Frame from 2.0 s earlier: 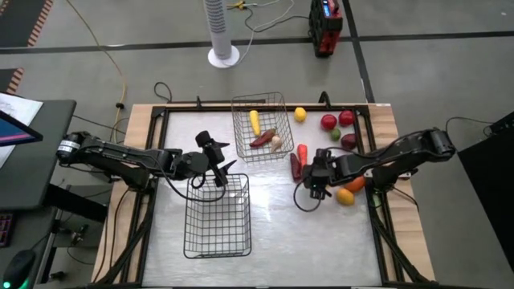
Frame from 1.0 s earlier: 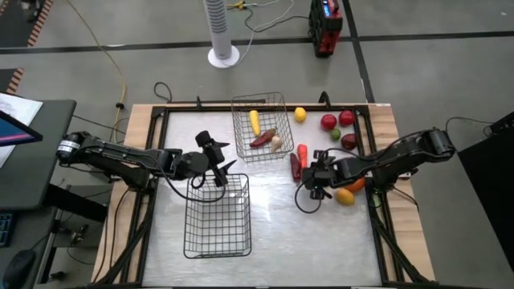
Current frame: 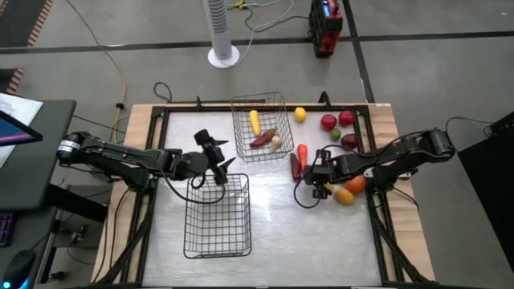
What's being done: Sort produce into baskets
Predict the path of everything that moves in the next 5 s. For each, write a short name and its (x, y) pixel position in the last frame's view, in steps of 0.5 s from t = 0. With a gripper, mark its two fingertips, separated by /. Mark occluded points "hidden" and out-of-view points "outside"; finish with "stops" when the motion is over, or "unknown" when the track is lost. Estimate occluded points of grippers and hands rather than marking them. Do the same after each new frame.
green cucumber: hidden (300, 155) (270, 153) (259, 153) (258, 153) stops
purple sweet potato: (296, 168) (296, 168) (296, 168) (296, 168) (296, 168) (295, 167) (293, 167) (306, 153) (279, 136) (261, 138) (254, 142)
white garlic bulb: (276, 143) (276, 143) (273, 145) (270, 147) (269, 147) (269, 147) (267, 147) (266, 148) (266, 148) (268, 148) (272, 147)
robot's right gripper: (312, 174)/(312, 173) (307, 154)/(307, 154) (268, 130)/(269, 127) (281, 138)/(285, 127) (297, 163)/(304, 153) (290, 175)/(299, 166) (293, 176)/(299, 168) (311, 165)/(316, 159) (282, 142)/(288, 135) (265, 138)/(271, 128) (294, 143)/(302, 134)

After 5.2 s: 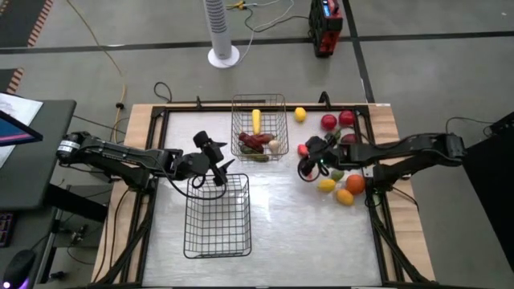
orange carrot: (305, 160) (304, 159) (306, 156) (295, 150) (275, 142) (255, 133) (251, 132) stops
yellow lemon: (300, 114) (300, 114) (300, 114) (300, 114) (300, 114) (300, 114) (298, 114) (293, 114) (291, 115) stops
robot's right gripper: (299, 152)/(307, 145) (299, 154)/(306, 148) (299, 152)/(304, 148) (294, 135)/(298, 131) (265, 118)/(270, 110) (291, 108)/(300, 101) (295, 116)/(304, 111) (292, 123)/(300, 117) (299, 122)/(302, 118) (316, 127)/(324, 116) (323, 129)/(332, 116)

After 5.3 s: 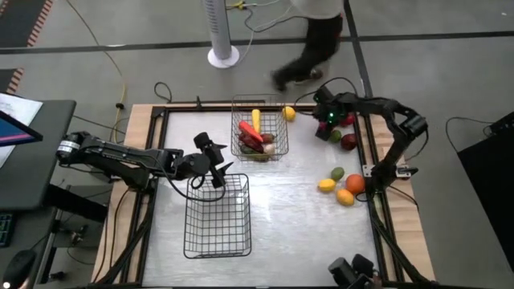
red apple: (326, 123) (311, 110) (275, 127) (247, 201) (229, 213) (213, 223) (211, 228) stops
yellow lemon: (326, 185) (326, 185) (326, 185) (326, 185) (326, 185) (326, 185) hidden hidden hidden (241, 193) (230, 202)
robot's left gripper: (227, 147)/(233, 161) (227, 146)/(233, 161) (226, 143)/(232, 157) (218, 145)/(223, 161) (219, 148)/(224, 164) (218, 149)/(224, 165) (218, 149)/(223, 165) (217, 147)/(223, 163) (217, 146)/(223, 162) (215, 142)/(222, 157) (213, 139)/(221, 154)
robot's right gripper: (323, 134)/(332, 122) (306, 117)/(315, 105) (267, 140)/(271, 123) (243, 214)/(237, 192) (237, 204)/(234, 182) (297, 182)/(302, 163) (324, 192)/(328, 175) (325, 189)/(327, 180) (279, 197)/(279, 184) (239, 199)/(238, 185) (232, 205)/(231, 188)

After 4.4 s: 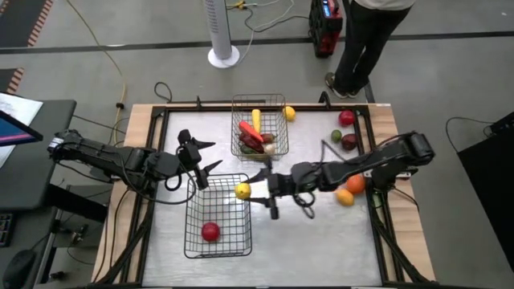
yellow lemon: (243, 191) (232, 200) (206, 204) (211, 207) (217, 208) stops
green avocado: hidden (337, 174) (337, 174) hidden hidden hidden hidden hidden (251, 192) (232, 213) (234, 212)
robot's right gripper: (243, 197)/(242, 182) (231, 205)/(230, 189) (257, 192)/(259, 174) (317, 184)/(322, 170) (334, 184)/(335, 168) (339, 182)/(336, 167) (340, 180)/(336, 167) (318, 180)/(316, 170) (247, 198)/(245, 186) (232, 223)/(228, 209) (255, 209)/(253, 190)

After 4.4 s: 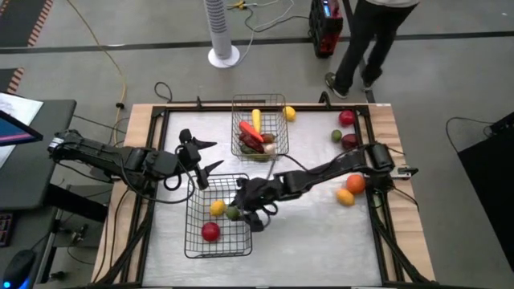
yellow-orange mango: (345, 197) (345, 197) (346, 197) (347, 197) (302, 203) (257, 209) (238, 208) (237, 202) stops
robot's right gripper: (232, 221)/(229, 208) (242, 214)/(238, 195) (318, 198)/(322, 182) (345, 202)/(351, 187) (331, 203)/(335, 193) (246, 219)/(243, 205) (244, 211)/(241, 193) (299, 170)/(302, 153) (324, 144)/(333, 133) (329, 137)/(341, 128) (331, 142)/(339, 134)

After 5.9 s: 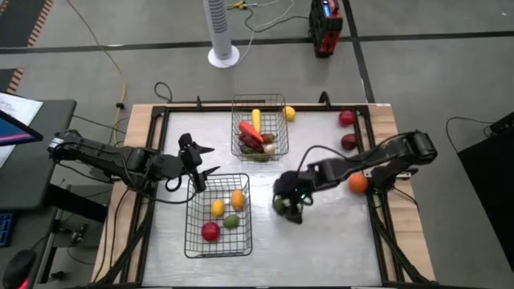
yellow lemon: (288, 113) (288, 113) (288, 113) (288, 113) (288, 113) (288, 113) (288, 112) (290, 114) (291, 138) (266, 185) (239, 203)
green lime: (280, 206) (237, 214) (232, 211) (228, 208) stops
robot's right gripper: (278, 212)/(278, 200) (235, 223)/(233, 208) (234, 217)/(232, 198) (268, 163)/(272, 145) (296, 122)/(305, 109) (289, 118)/(296, 107) (284, 120)/(290, 109) (286, 120)/(290, 112) (303, 138)/(308, 130) (261, 190)/(260, 179) (242, 214)/(239, 197)

